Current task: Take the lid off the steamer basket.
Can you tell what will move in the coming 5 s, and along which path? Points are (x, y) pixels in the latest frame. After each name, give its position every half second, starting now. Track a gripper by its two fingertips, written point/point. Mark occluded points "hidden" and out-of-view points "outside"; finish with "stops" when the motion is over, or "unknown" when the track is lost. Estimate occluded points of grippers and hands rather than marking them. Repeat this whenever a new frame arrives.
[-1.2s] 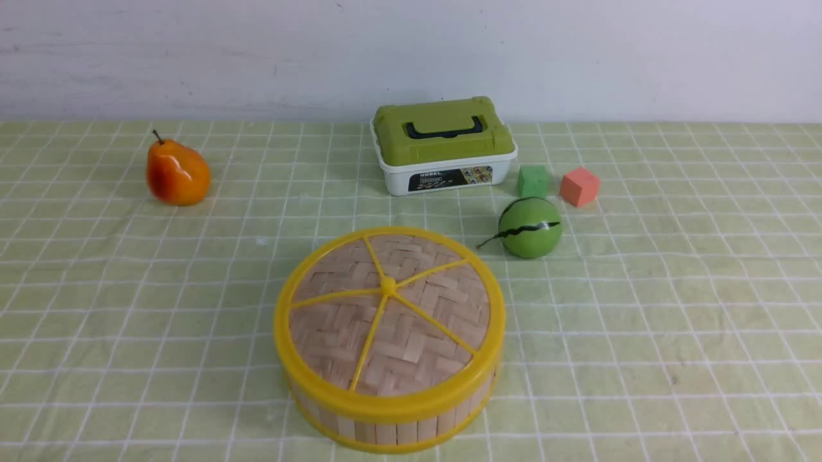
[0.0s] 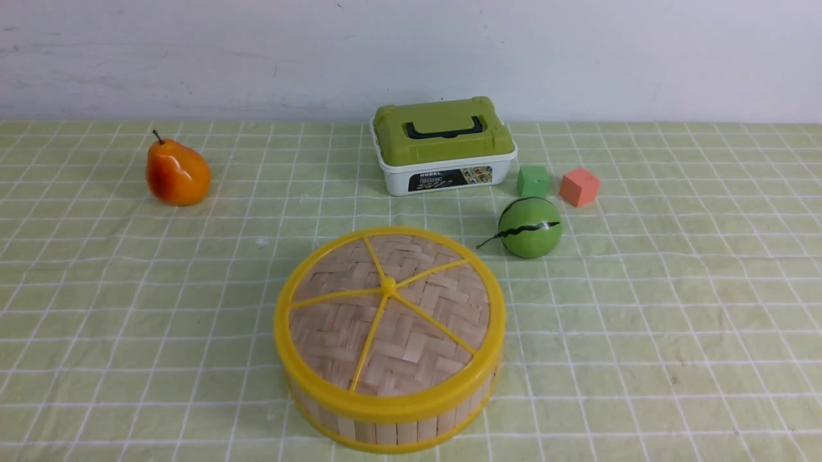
woven steamer lid with yellow rim: (390, 321) (390, 321) (390, 321) (390, 321) (390, 321) (390, 321) (390, 321) (390, 321) (462, 327) (552, 334) (641, 341)
robot's right gripper: outside outside outside outside outside (598, 218)/(602, 215) (393, 263)/(422, 237) (372, 292)/(394, 274) (382, 286)/(389, 280) (621, 121)/(630, 116) (668, 295)/(677, 293)

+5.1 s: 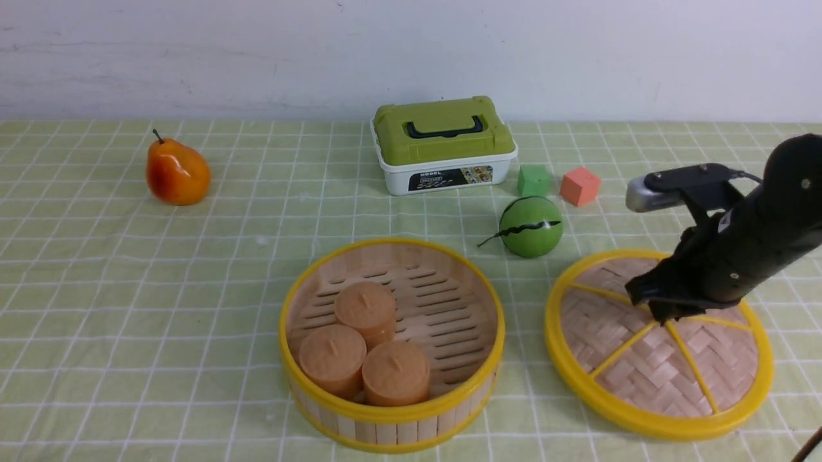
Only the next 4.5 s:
robot's right gripper: (659, 308)/(668, 306) (683, 231)/(726, 223) outside outside outside outside outside stops

